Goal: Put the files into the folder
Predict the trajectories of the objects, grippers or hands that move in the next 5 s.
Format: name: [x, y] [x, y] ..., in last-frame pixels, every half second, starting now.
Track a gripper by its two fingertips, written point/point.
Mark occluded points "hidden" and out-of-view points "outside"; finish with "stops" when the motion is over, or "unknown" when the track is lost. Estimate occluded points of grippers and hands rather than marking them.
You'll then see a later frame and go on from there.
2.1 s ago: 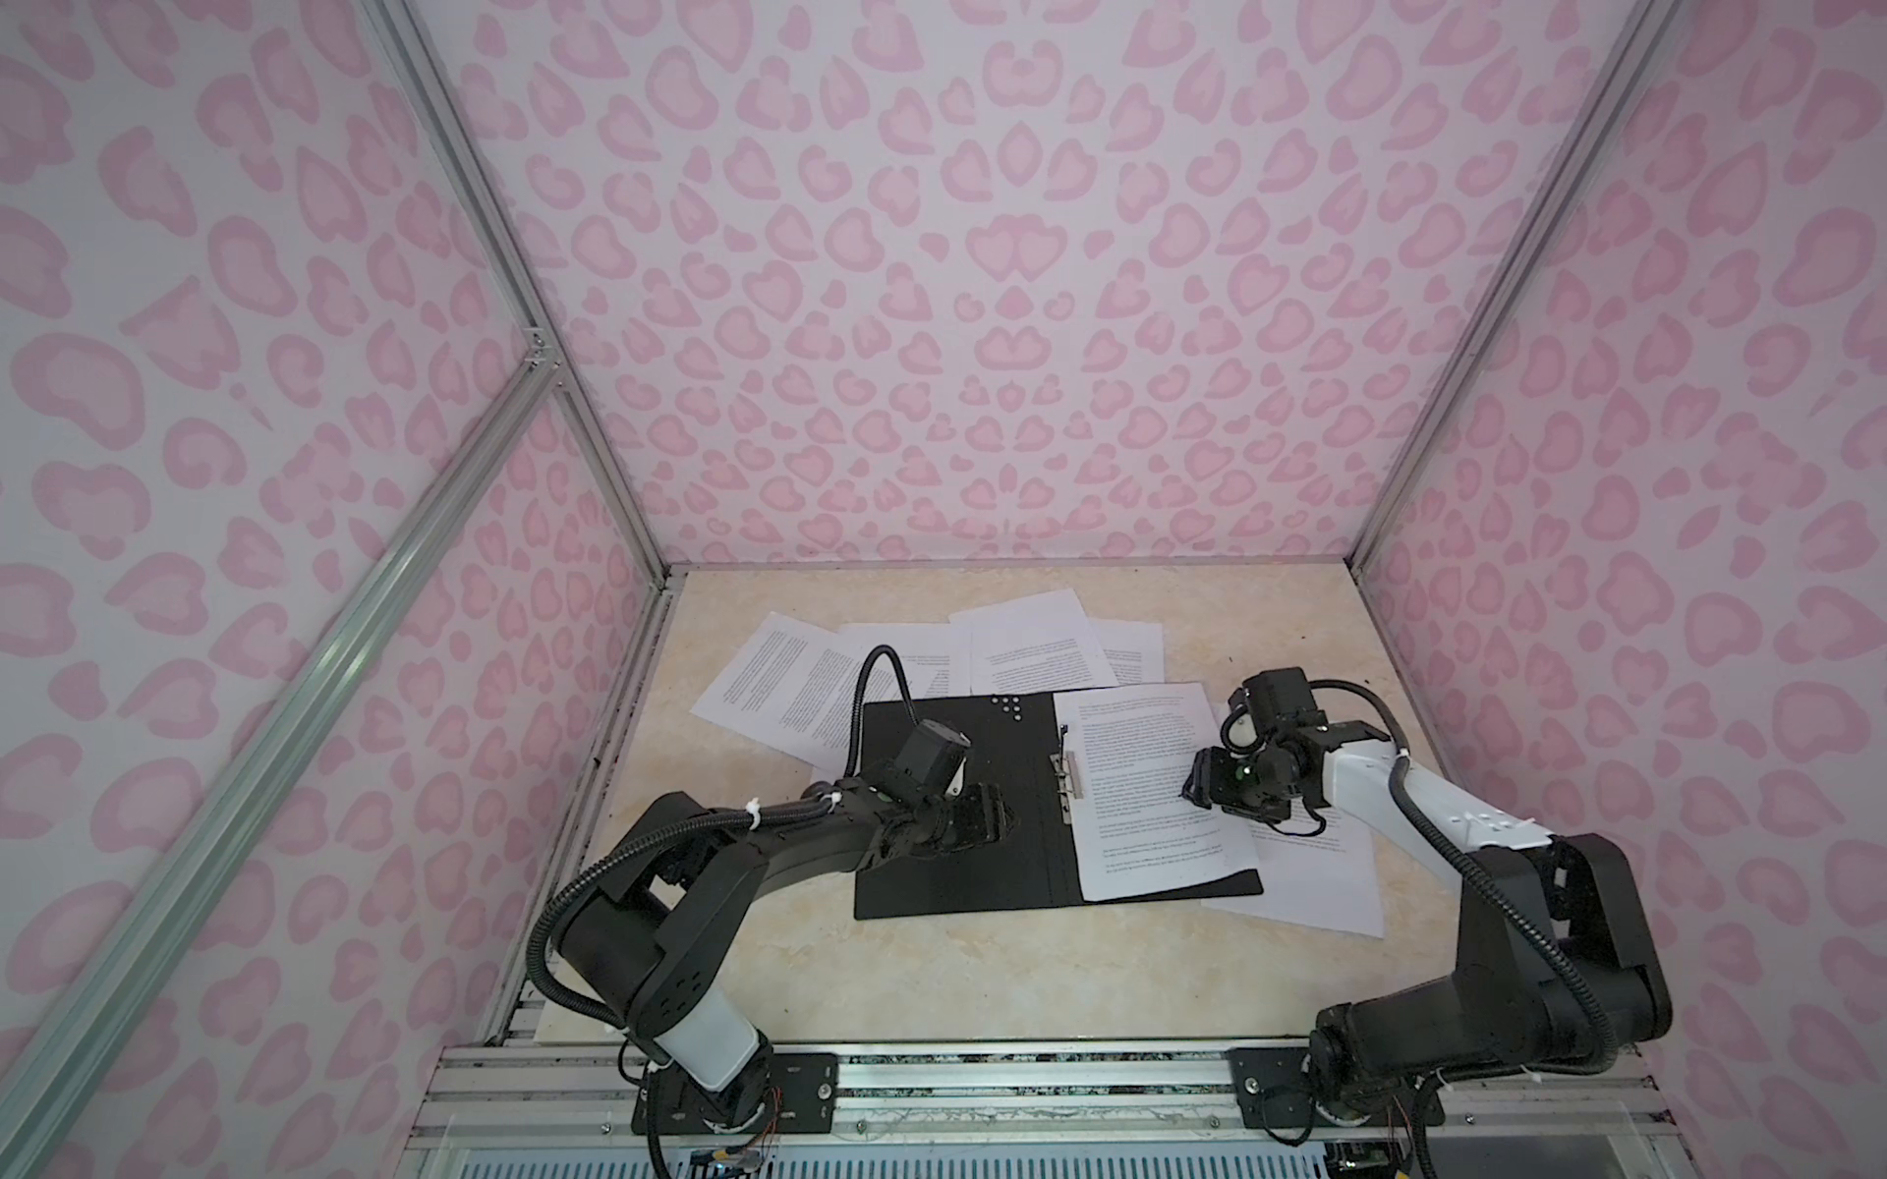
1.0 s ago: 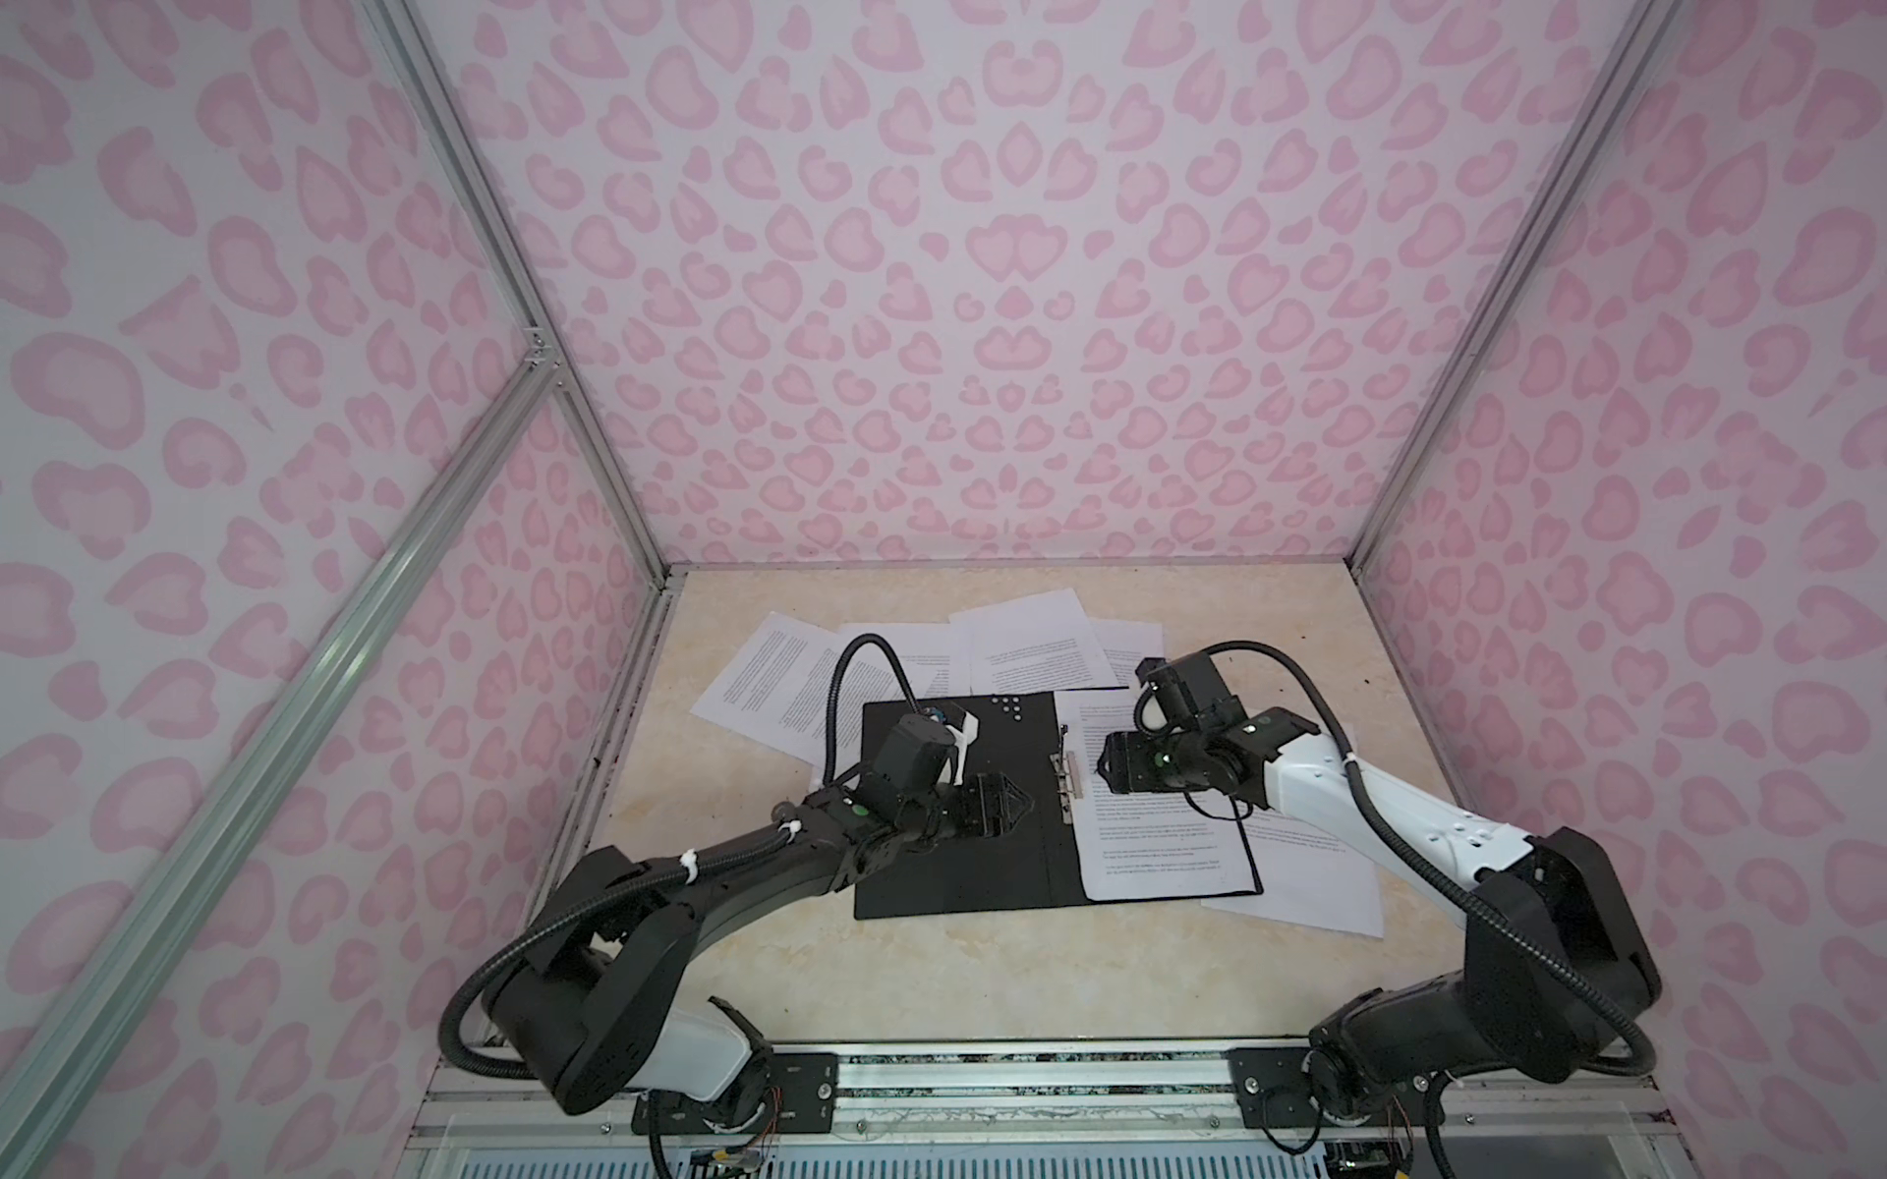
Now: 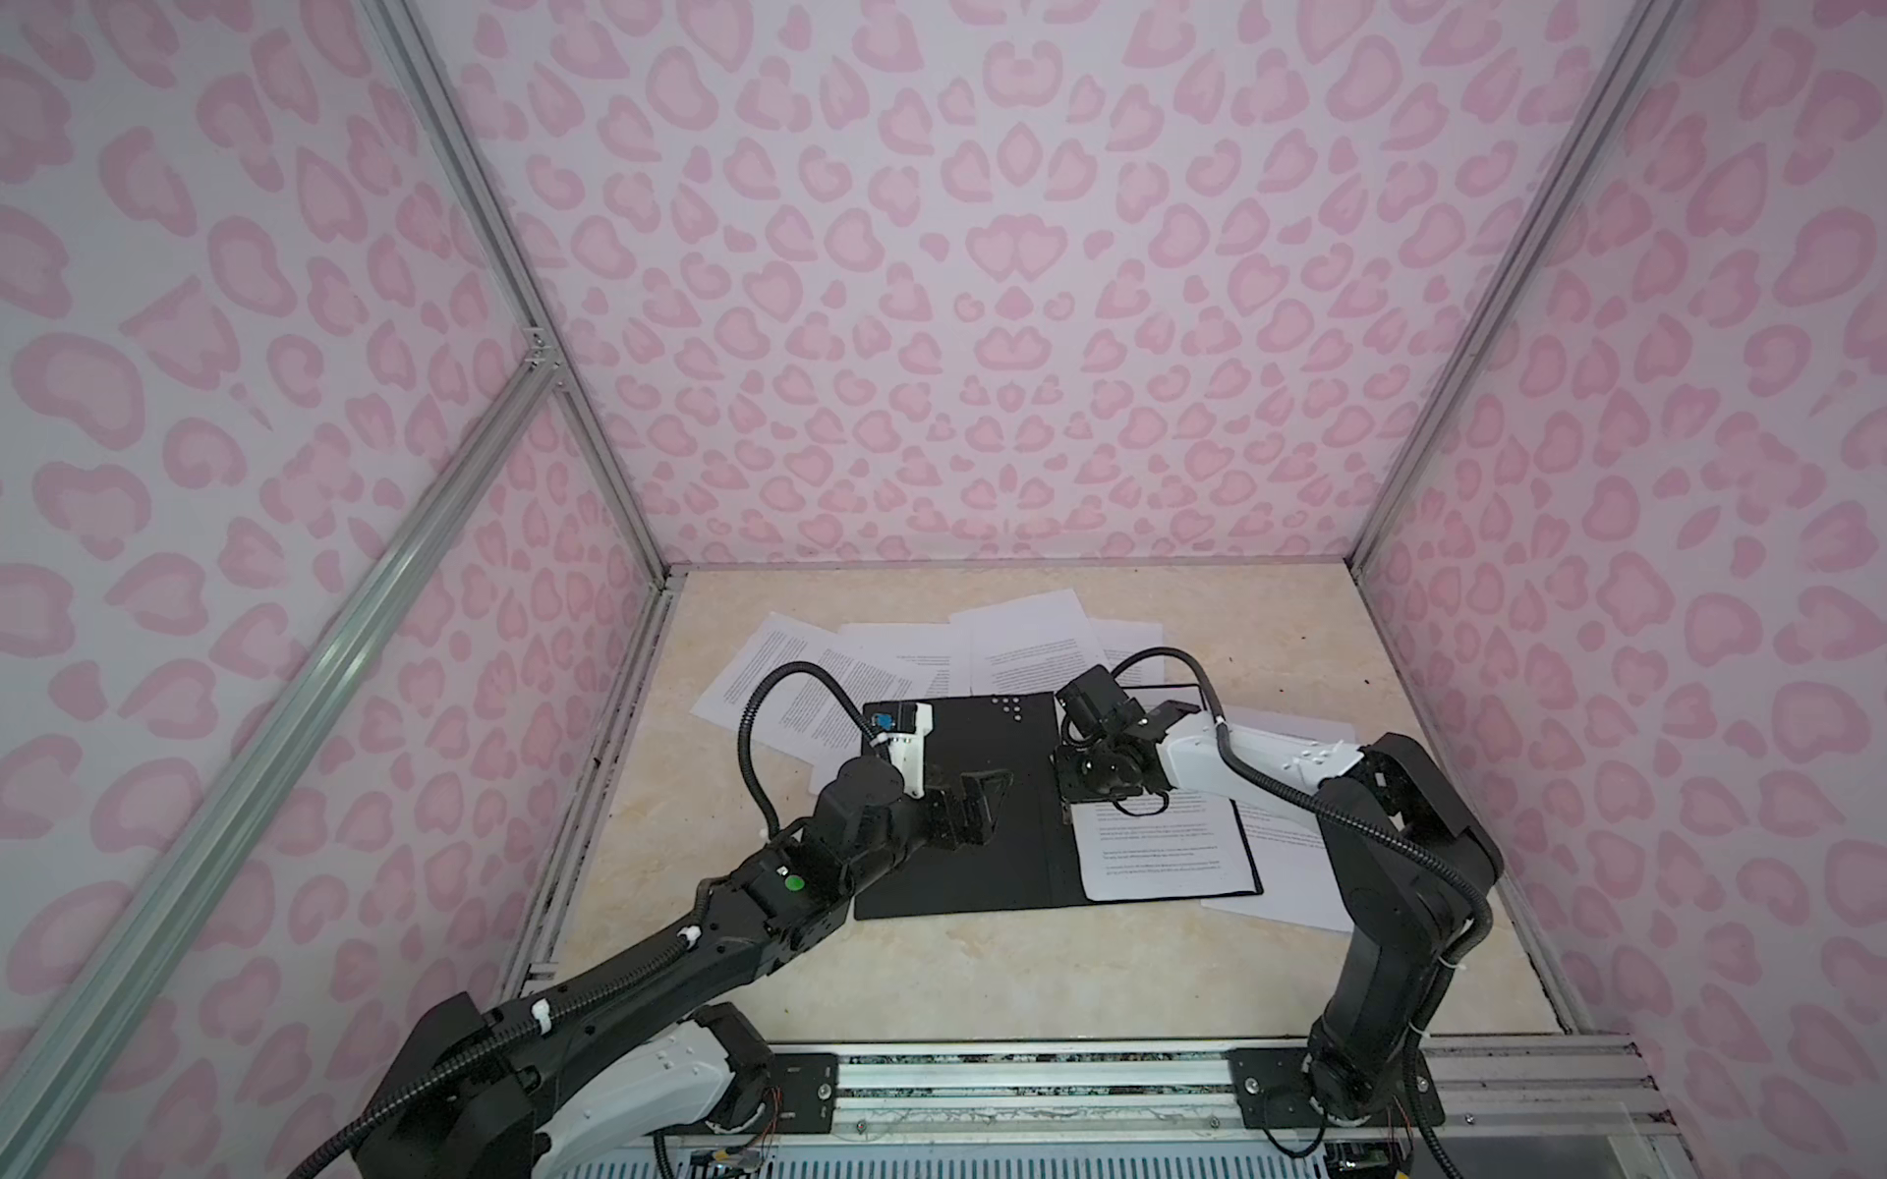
black folder: [1050, 799] [1044, 802] [1013, 819] [987, 837] stops
printed paper sheet: [1153, 790] [1147, 790] [1117, 811] [1093, 831] stops
robot's left gripper: [943, 768]/[1007, 774] [939, 771]/[1006, 775] [931, 772]/[999, 773] [924, 772]/[993, 772] [919, 772]/[988, 772] [938, 771]/[1003, 776] [1120, 813]/[1178, 846] [1194, 813]/[1257, 836] [1185, 791]/[1249, 807] stops
robot's right gripper: [1060, 785]/[1082, 784] [1063, 786]/[1068, 786] [1039, 796]/[1044, 796] [1007, 820]/[1012, 821] [991, 799]/[1025, 803] [1212, 763]/[1276, 801] [1336, 832]/[1380, 901] [1316, 806]/[1352, 865] stops

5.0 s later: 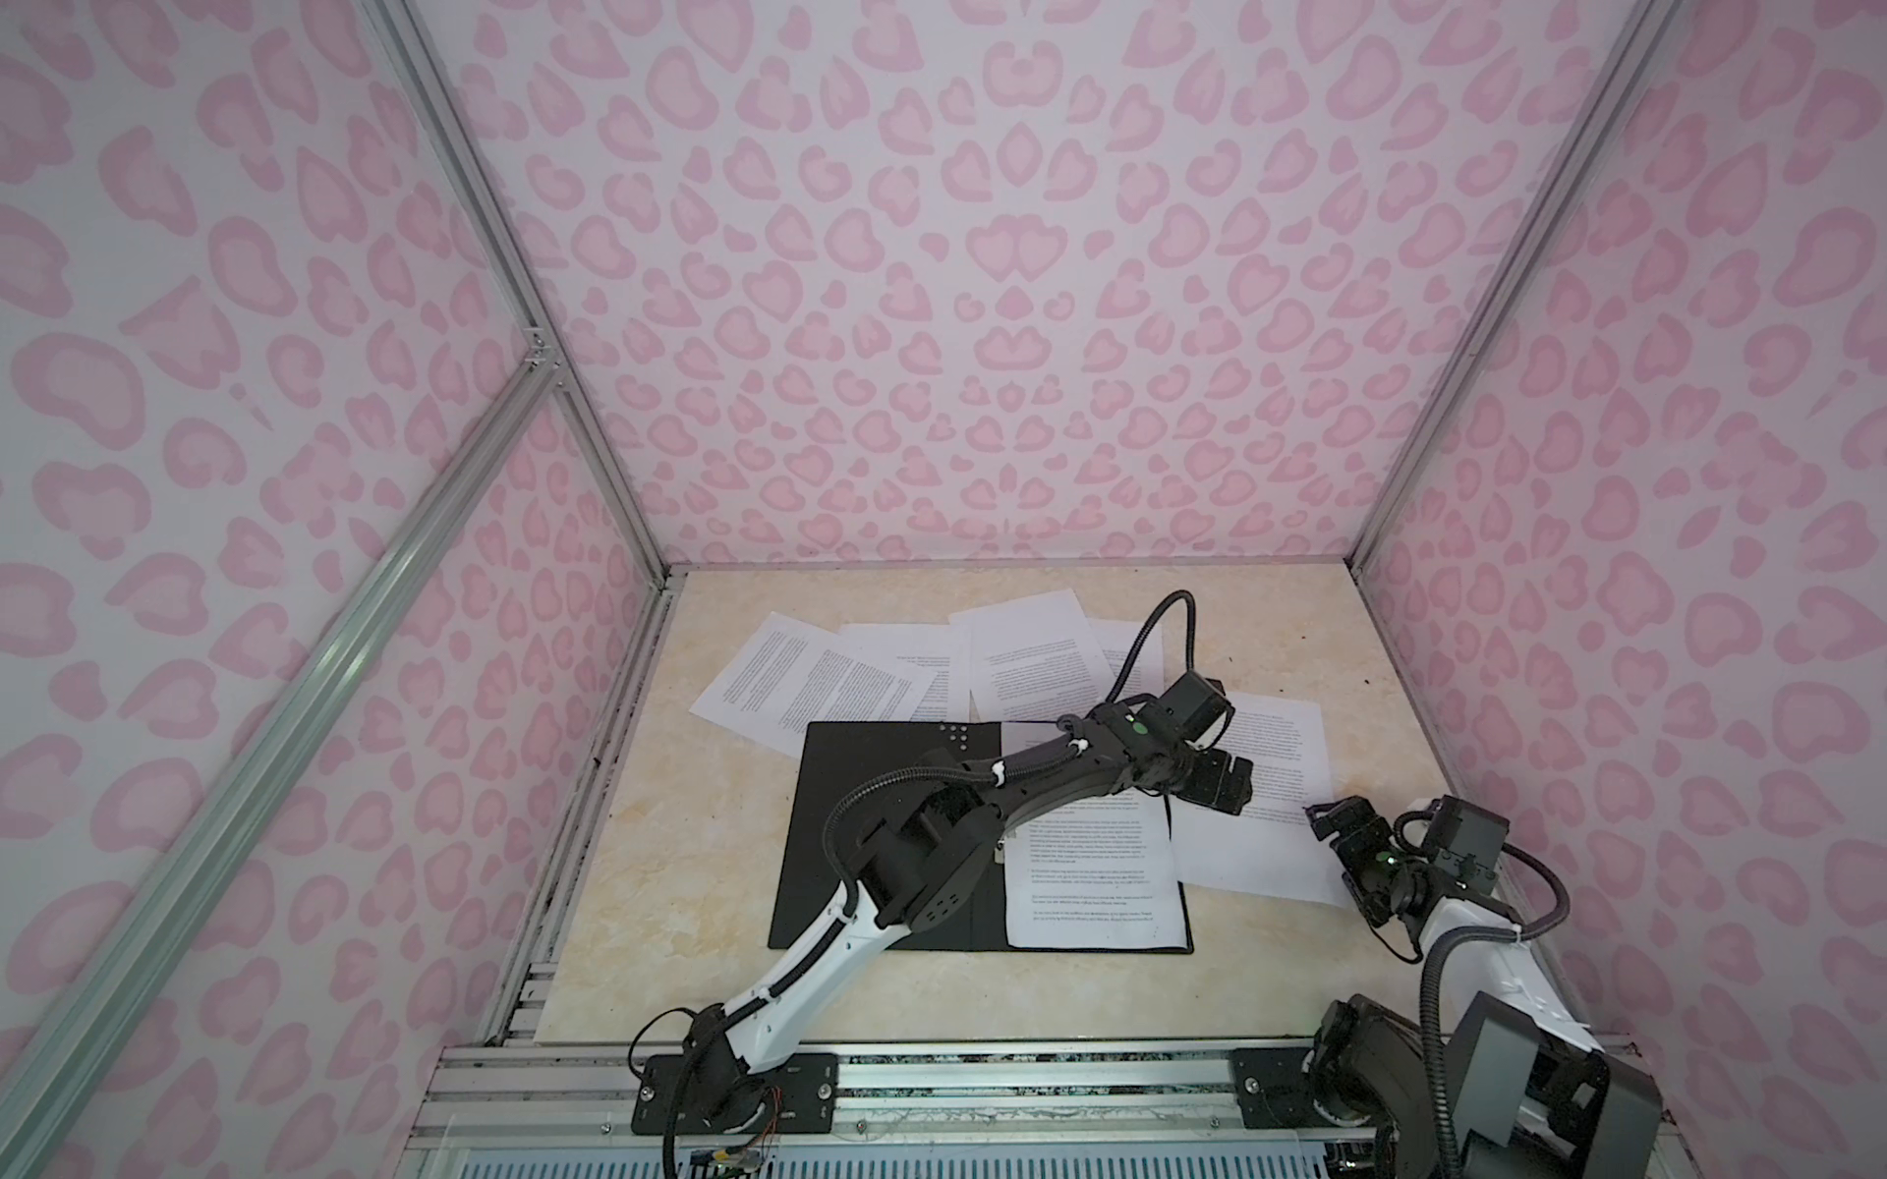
robot's right gripper: [1310, 811]/[1344, 870] [1298, 802]/[1328, 859] [1313, 776]/[1342, 833] [1333, 768]/[1356, 830] [1336, 760]/[1368, 821] [1302, 735]/[1328, 791] [1272, 725]/[1295, 778] [1275, 708]/[1302, 747] [1295, 753]/[1311, 772] [1313, 782]/[1314, 783] [1326, 767]/[1328, 769]

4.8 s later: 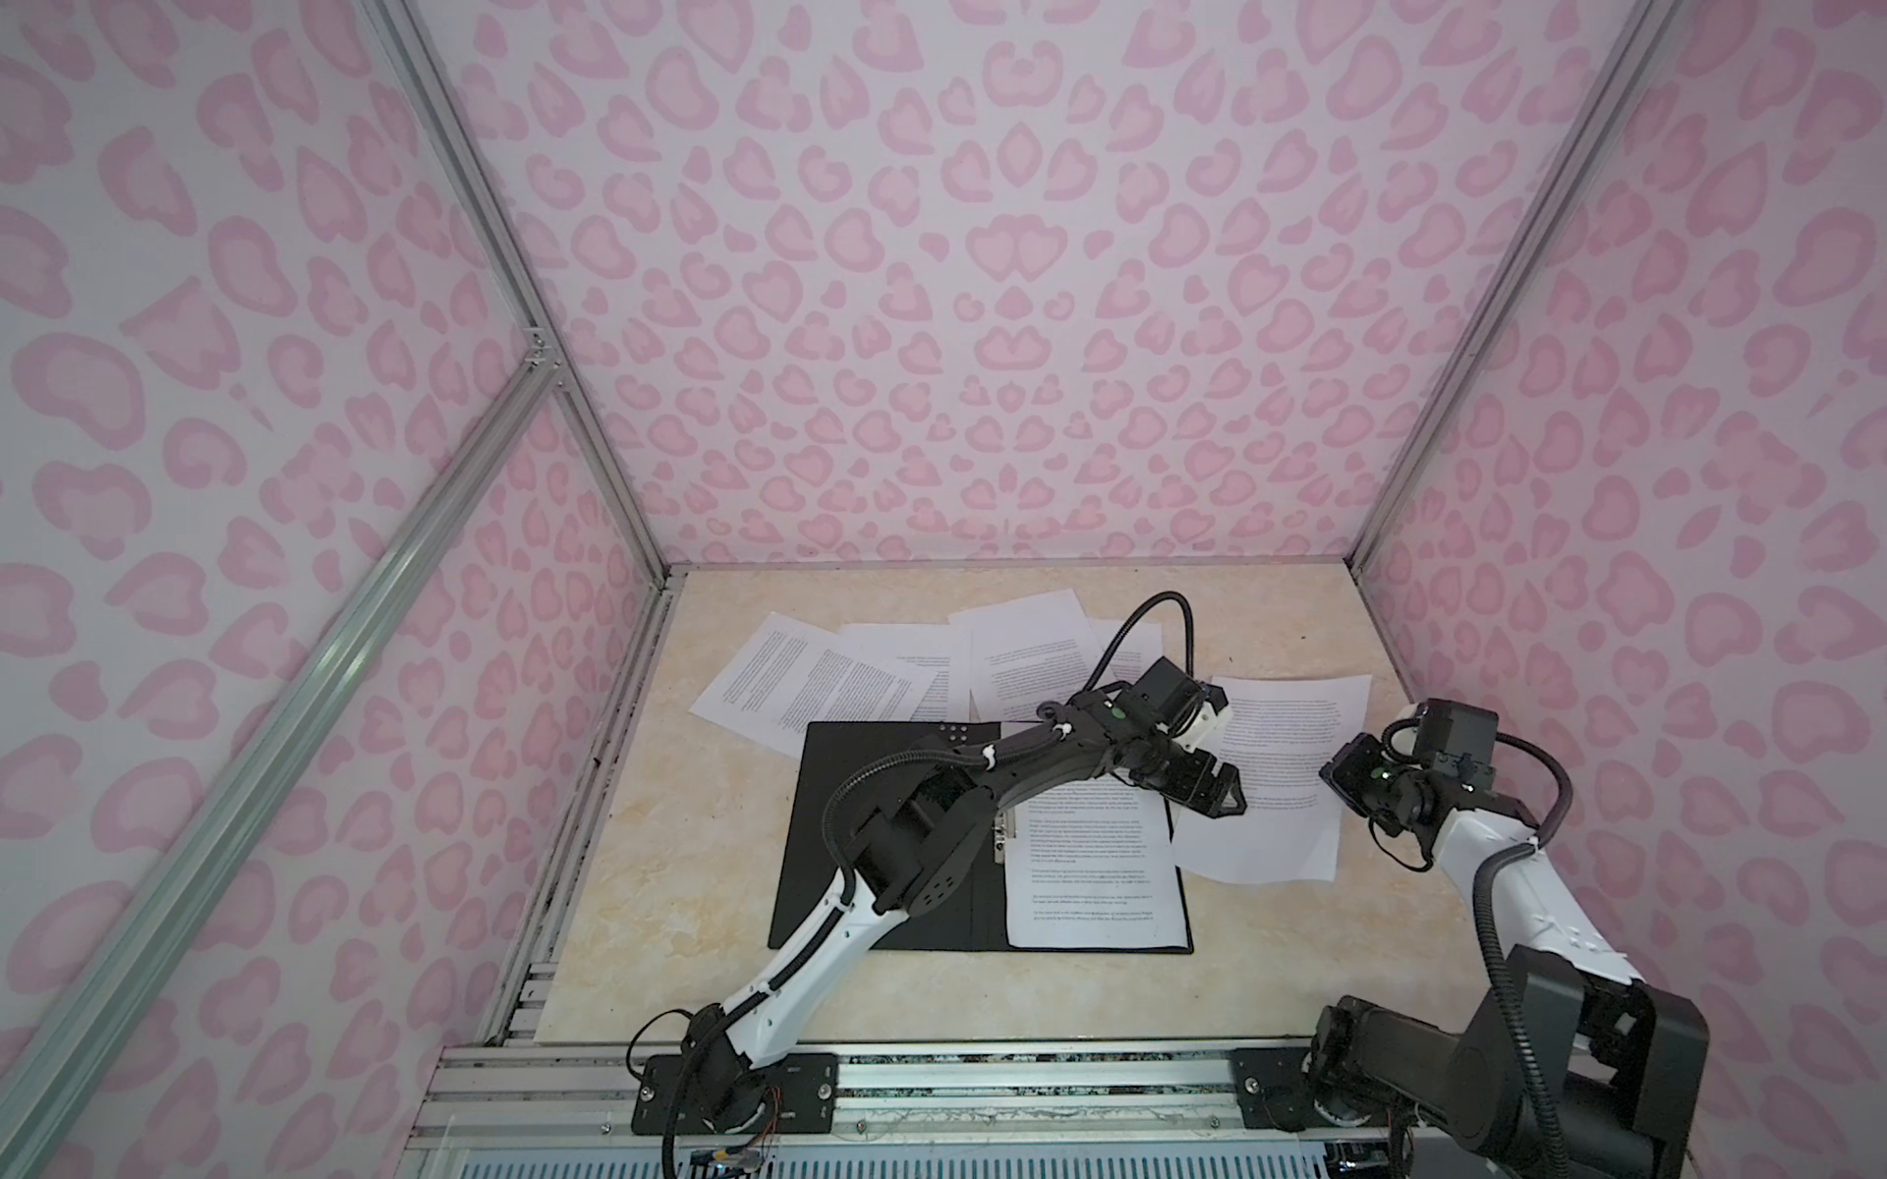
printed paper sheet: [1268, 778] [1271, 778] [1259, 763] [1268, 716] [1179, 722] [1129, 771] [1120, 817] [1102, 825] [1092, 832] stops
robot's left gripper: [1195, 785]/[1248, 807] [1173, 798]/[1227, 821] [1108, 742]/[1167, 787] [960, 748]/[1029, 793] [876, 780]/[952, 805] [884, 780]/[961, 808] [895, 783]/[971, 814] stops
robot's right gripper: [1328, 767]/[1330, 769] [1325, 762]/[1326, 764] [1306, 737]/[1308, 739] [1281, 694]/[1283, 695] [1139, 692]/[1141, 693] [1175, 766]/[1177, 767] [1166, 789]/[1167, 790] [1150, 798]/[1152, 798] [1140, 804]/[1142, 804] stops

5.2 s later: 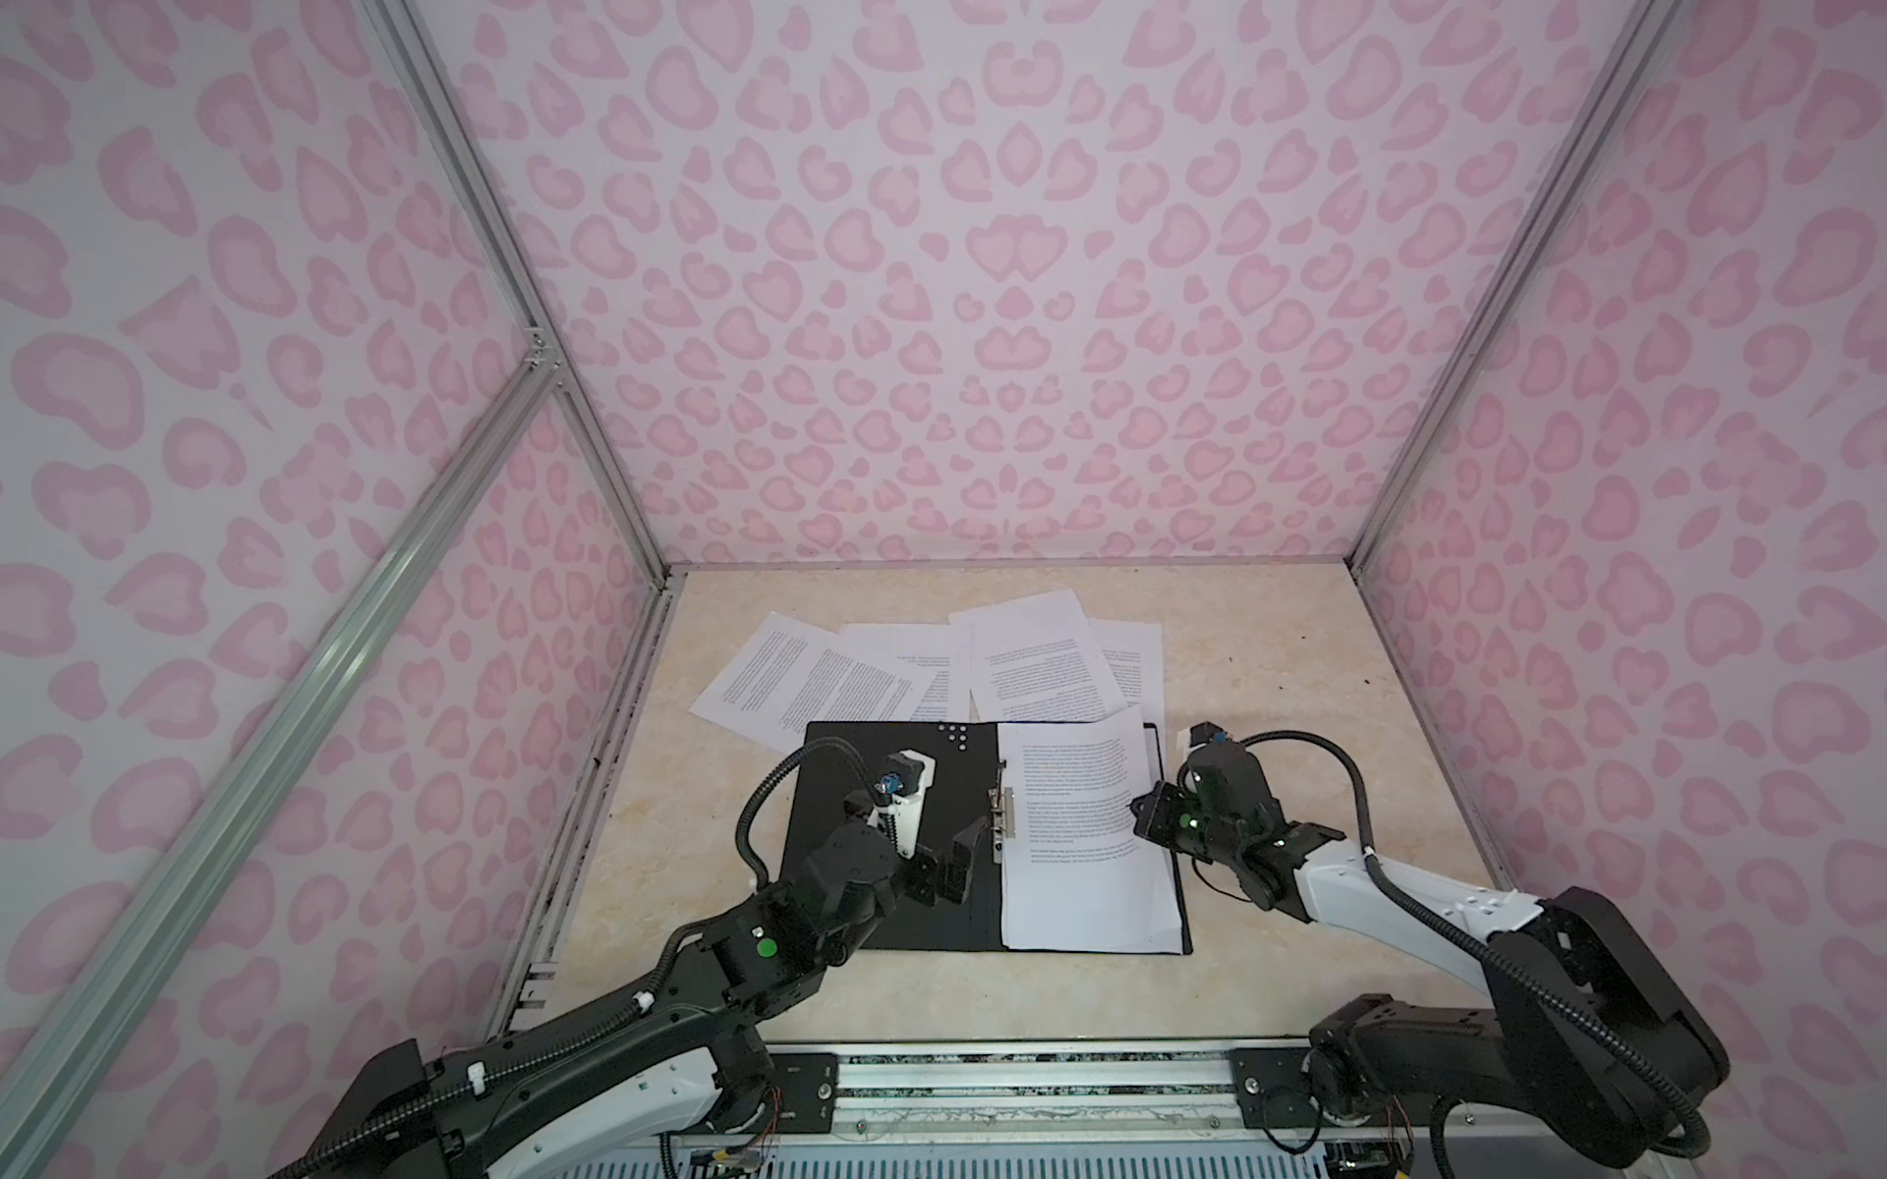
robot's left gripper: [908, 786]/[983, 819] [909, 785]/[984, 819] [910, 785]/[984, 818] [910, 786]/[985, 819] [908, 786]/[983, 818] [887, 776]/[964, 795] [836, 718]/[906, 700] [889, 671]/[944, 652] stops
robot's right gripper: [1132, 805]/[1134, 806] [1125, 807]/[1127, 808] [1122, 811]/[1123, 812] [1117, 809]/[1124, 812] [1121, 785]/[1184, 806] [1128, 772]/[1195, 785] [1095, 773]/[1152, 780] [1030, 673]/[1075, 682] [947, 618]/[983, 626] [938, 630]/[974, 642] [936, 647]/[963, 659]

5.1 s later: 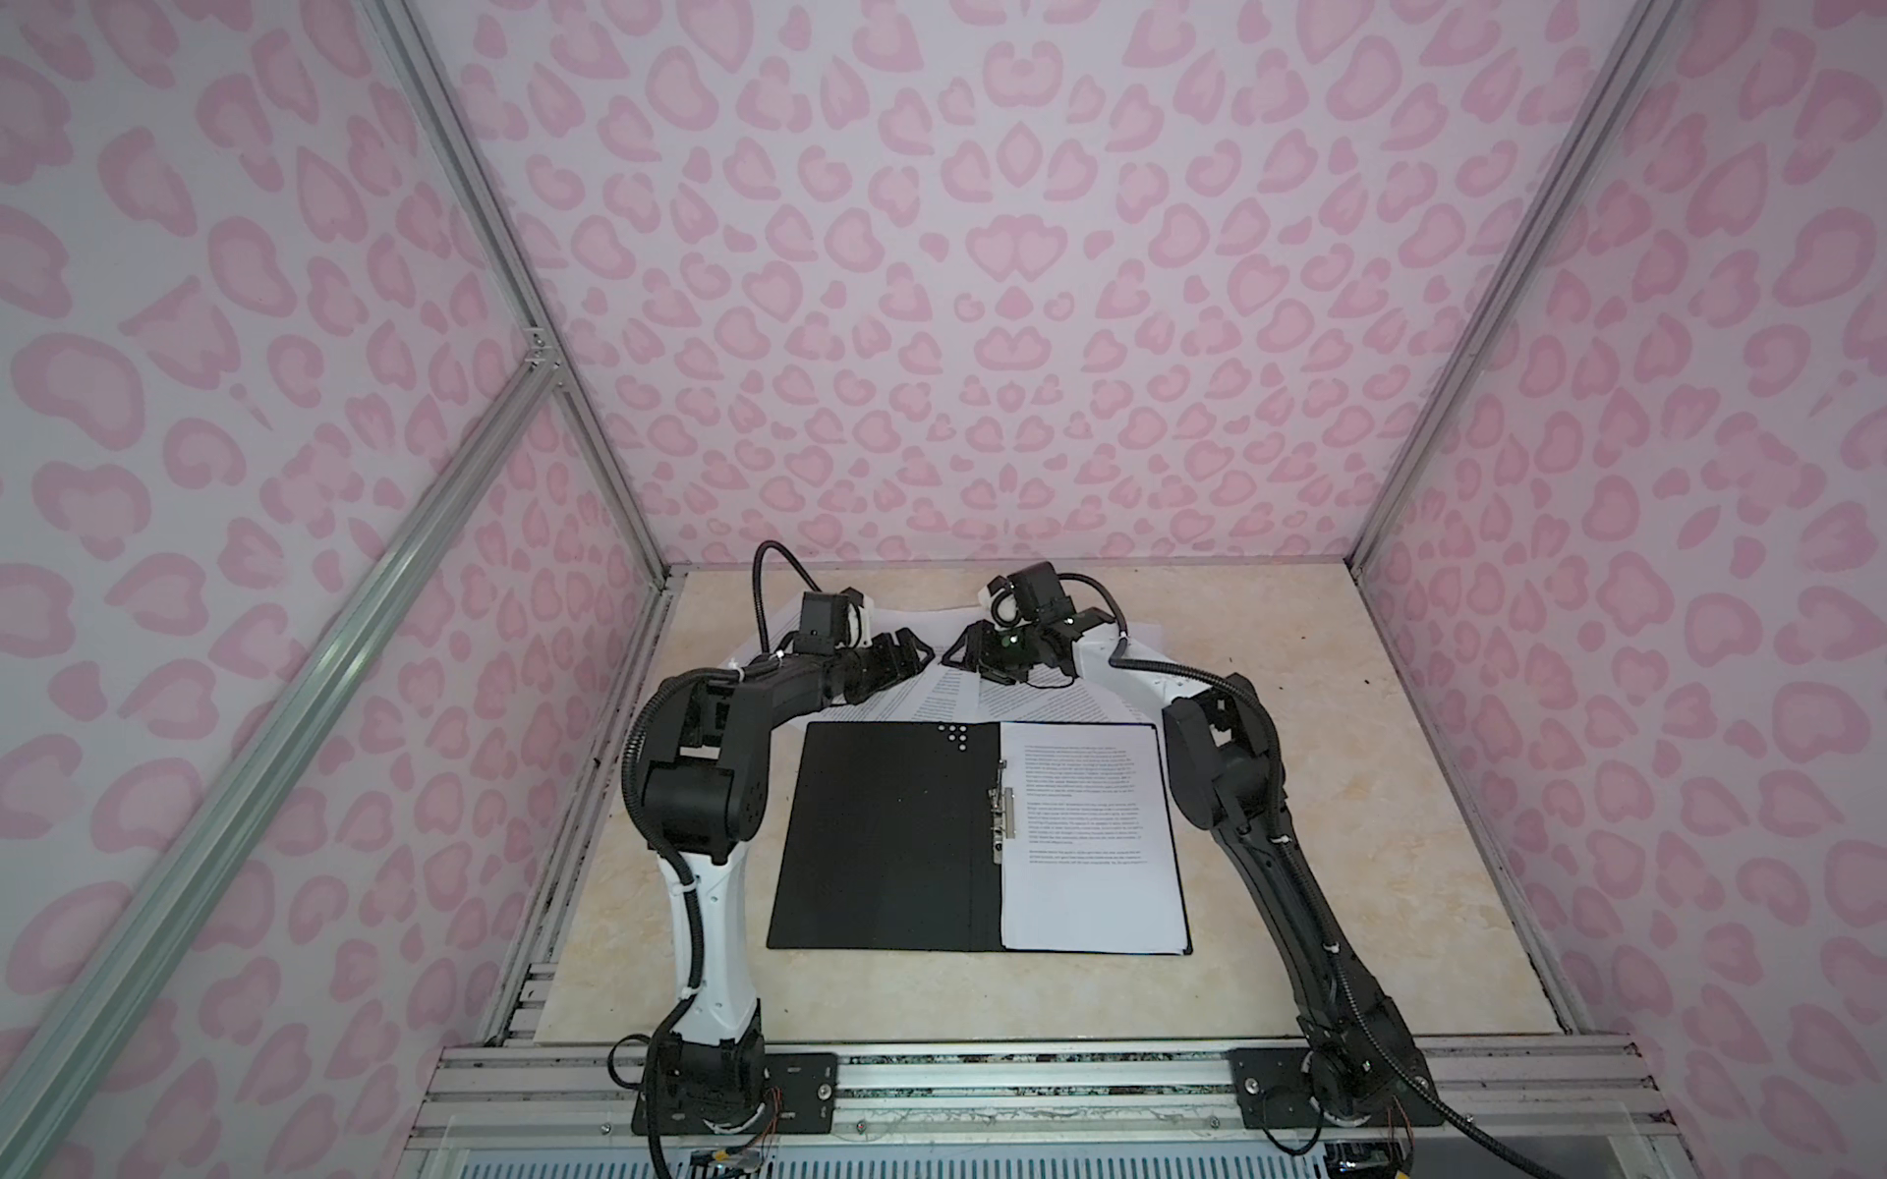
printed paper sheet: [905, 687] [908, 684] [962, 671] [1020, 658] [1055, 660] [1074, 677] [1094, 687] [1122, 709] [1062, 753] [1014, 794] [1001, 802]
printed paper sheet: [802, 690] [802, 687] [801, 673] [800, 658] stops
robot's left gripper: [891, 678]/[934, 656] [894, 674]/[935, 650] [891, 625]/[932, 598] [885, 675]/[929, 644] [988, 783]/[1019, 736] [1020, 775]/[1029, 718] [1031, 744]/[1031, 717] [1061, 708]/[1061, 707] [1016, 724]/[1017, 723] [931, 778]/[933, 778] [915, 777]/[917, 777]
robot's right gripper: [943, 658]/[964, 667] [956, 657]/[958, 657] [979, 578]/[980, 578] [1049, 581]/[1051, 582] [1083, 633]/[1084, 635] [1095, 663]/[1095, 664] [1108, 687]/[1109, 688] [1183, 684]/[1227, 718] [1227, 747]/[1292, 770] [1122, 728]/[1181, 735] [1042, 727]/[1092, 723]

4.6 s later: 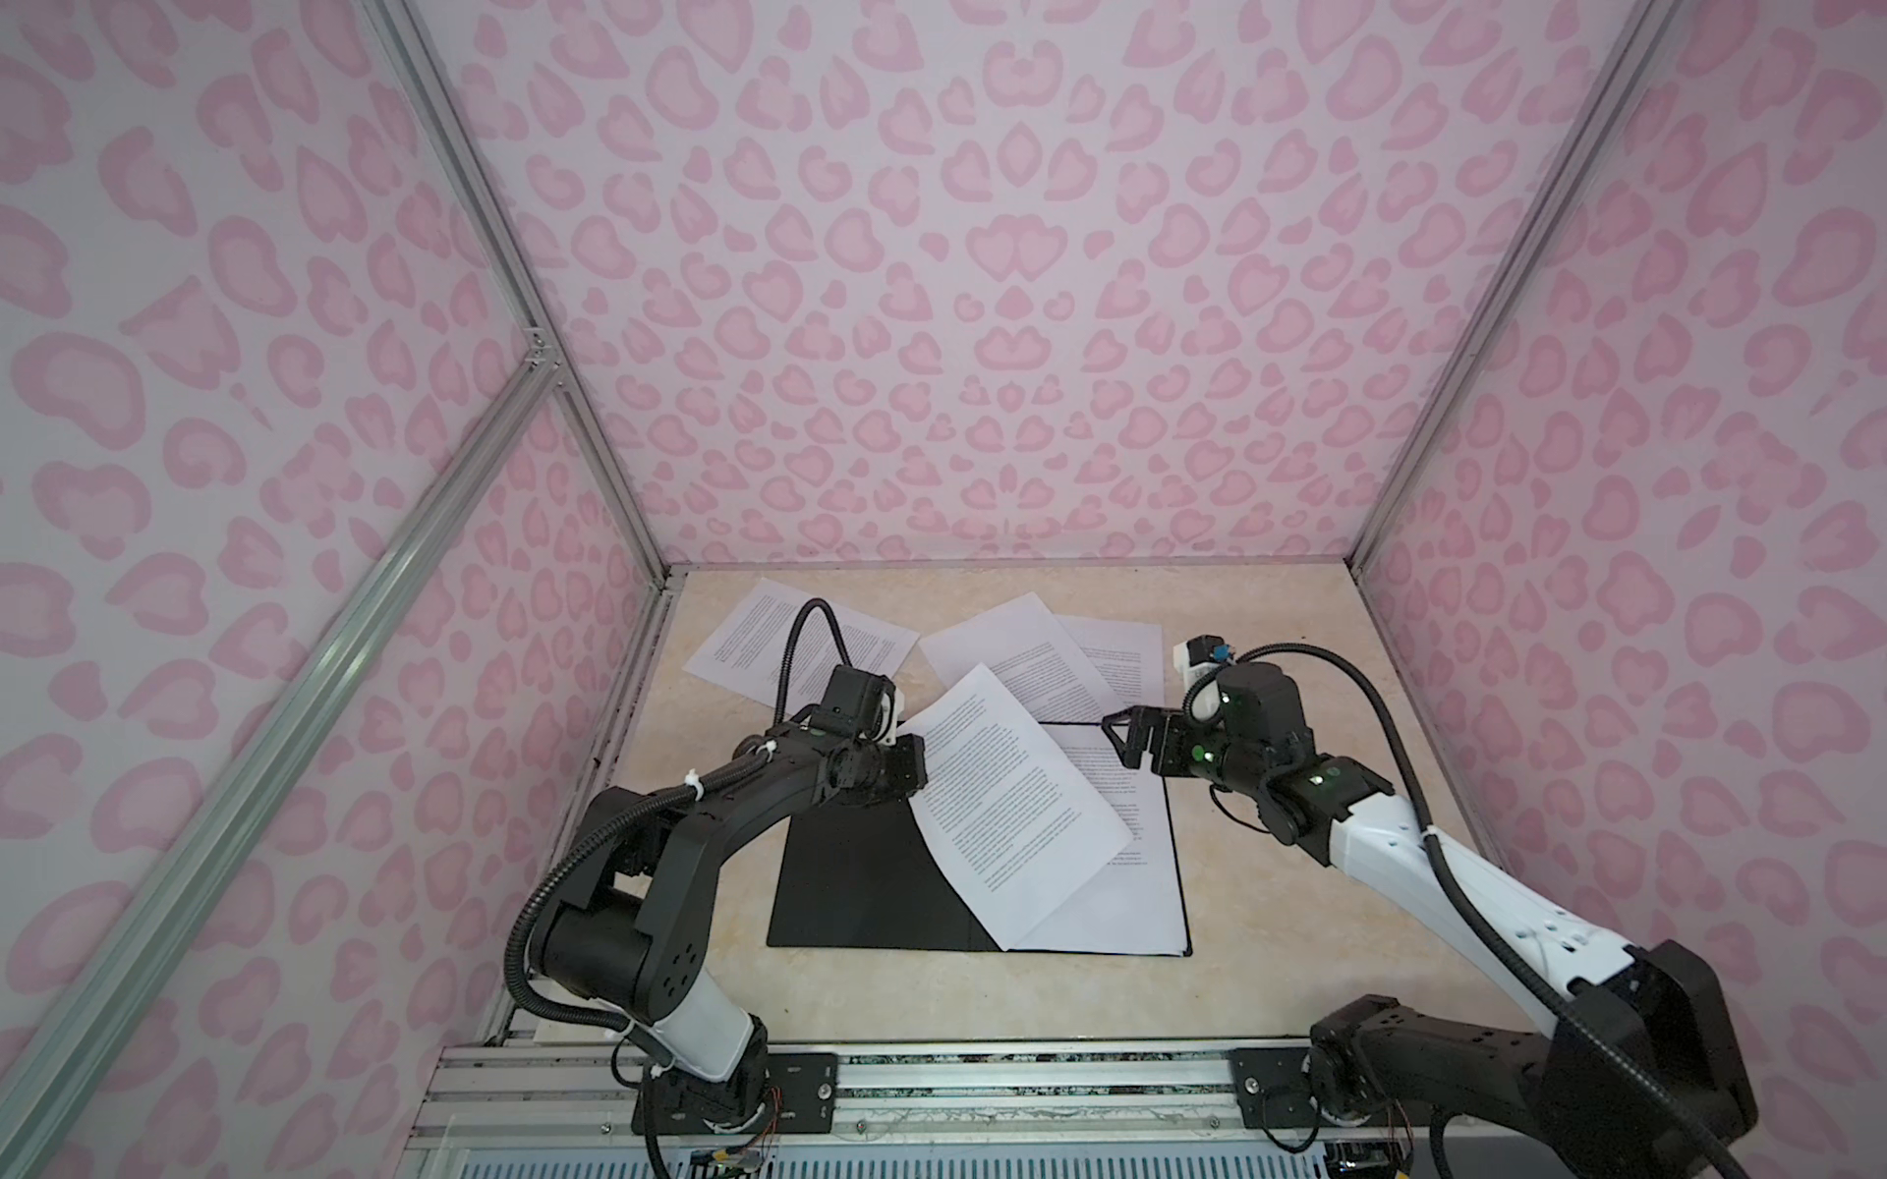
printed paper sheet: [1008, 802] [1000, 802] [1005, 800] [1006, 799] [1015, 789] [1100, 808] [1106, 816] [1090, 827] stops
robot's left gripper: [925, 777]/[927, 776] [919, 776]/[920, 775] [926, 778]/[927, 778] [927, 778]/[928, 778] [929, 772]/[933, 771] [886, 760]/[950, 756] [890, 760]/[953, 757] stops
robot's right gripper: [1105, 722]/[1164, 727] [1029, 722]/[1079, 715] [1019, 744]/[1049, 739] [1028, 749]/[1036, 747] [1043, 756]/[1046, 755] [1156, 768]/[1159, 768] [1159, 793]/[1161, 793] [1148, 808]/[1150, 808] [1138, 814]/[1140, 815] stops

